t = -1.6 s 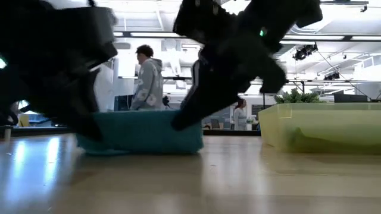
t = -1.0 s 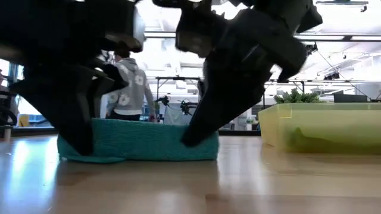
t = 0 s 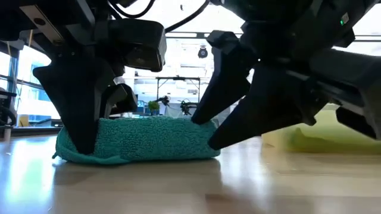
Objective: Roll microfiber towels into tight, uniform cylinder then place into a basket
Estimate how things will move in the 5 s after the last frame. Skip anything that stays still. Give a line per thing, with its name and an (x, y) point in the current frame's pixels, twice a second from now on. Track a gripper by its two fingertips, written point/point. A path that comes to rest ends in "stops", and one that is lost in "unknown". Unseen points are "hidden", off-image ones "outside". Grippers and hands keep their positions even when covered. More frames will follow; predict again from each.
teal microfiber towel: (138, 140) (132, 139) (126, 138) (120, 138) (120, 139) (124, 140) (120, 143) (133, 140) (134, 140) (134, 140) (186, 114)
robot's left gripper: (77, 153)/(76, 153) (80, 144)/(79, 144) (53, 122)/(44, 119) (60, 90)/(43, 89) (110, 87)/(93, 90) (111, 137)/(104, 142) (85, 151)/(84, 151) (112, 134)/(111, 133) (123, 124)/(122, 123) (117, 126)/(111, 118) (80, 103)/(70, 95)
robot's right gripper: (208, 141)/(194, 120) (195, 166)/(190, 153) (195, 177)/(195, 177) (180, 158)/(180, 158) (176, 150)/(176, 150) (176, 139)/(176, 141) (195, 58)/(193, 58) (190, 82)/(171, 68) (174, 144)/(166, 118) (168, 170)/(167, 162) (202, 143)/(202, 143)

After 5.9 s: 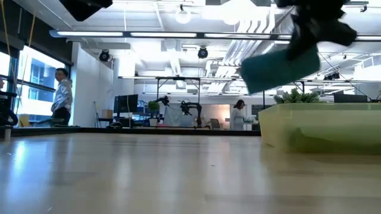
teal microfiber towel: (280, 68) (314, 91) (340, 110) (337, 119) (335, 123) (333, 121) (332, 119) stops
robot's left gripper: outside outside outside outside outside outside outside outside outside (139, 39)/(138, 34) (132, 61)/(132, 57)
robot's right gripper: (287, 55)/(287, 55) (322, 99)/(322, 99) (337, 107)/(337, 107) (323, 111)/(322, 110) (327, 119)/(326, 119) (322, 128)/(321, 128) (323, 109)/(320, 109) (340, 63)/(333, 66) (310, 41)/(302, 58) (307, 65)/(299, 79) (303, 74)/(297, 85)

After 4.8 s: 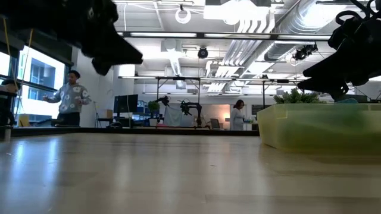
robot's left gripper: (144, 46)/(144, 42) (120, 56)/(119, 51) (109, 53)/(108, 48) (109, 55)/(108, 50) (109, 54)/(108, 49) (106, 24)/(104, 18) (100, 16)/(99, 10) (92, 22)/(92, 17) (81, 29)/(83, 25) (70, 31)/(73, 28) (71, 33)/(74, 30)
robot's right gripper: (303, 72)/(297, 84) (317, 71)/(306, 86) (320, 73)/(307, 87) (322, 79)/(307, 90) (324, 81)/(309, 91) (322, 70)/(308, 82) (298, 54)/(293, 68) (290, 58)/(293, 68) (297, 68)/(305, 75) (310, 72)/(321, 78) (312, 72)/(324, 78)

